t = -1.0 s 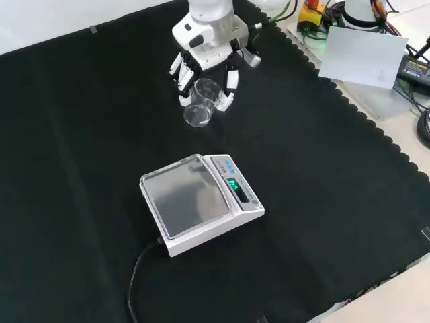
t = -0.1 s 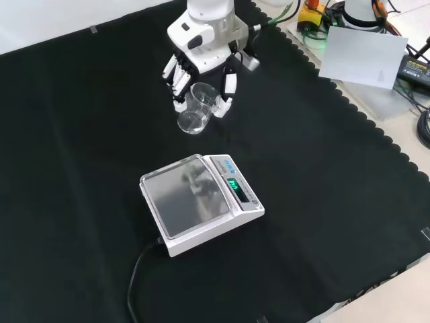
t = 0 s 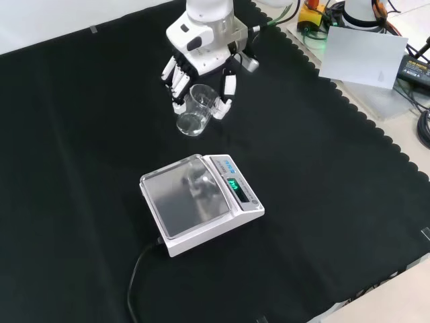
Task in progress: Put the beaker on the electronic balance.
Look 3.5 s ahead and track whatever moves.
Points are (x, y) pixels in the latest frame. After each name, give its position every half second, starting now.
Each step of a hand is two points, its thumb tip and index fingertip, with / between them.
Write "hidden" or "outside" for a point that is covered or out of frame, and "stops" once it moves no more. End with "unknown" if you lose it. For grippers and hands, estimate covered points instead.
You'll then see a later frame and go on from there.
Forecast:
clear glass beaker: (197, 110) (193, 125) (189, 141) (194, 156) (198, 169) (199, 173) (197, 176) (194, 177)
white five-fingered robot hand: (217, 116)/(180, 111) (213, 130)/(176, 127) (210, 146)/(173, 145) (215, 159)/(177, 161) (219, 171)/(181, 175) (218, 175)/(181, 180) (217, 177)/(172, 181) (216, 177)/(162, 180)

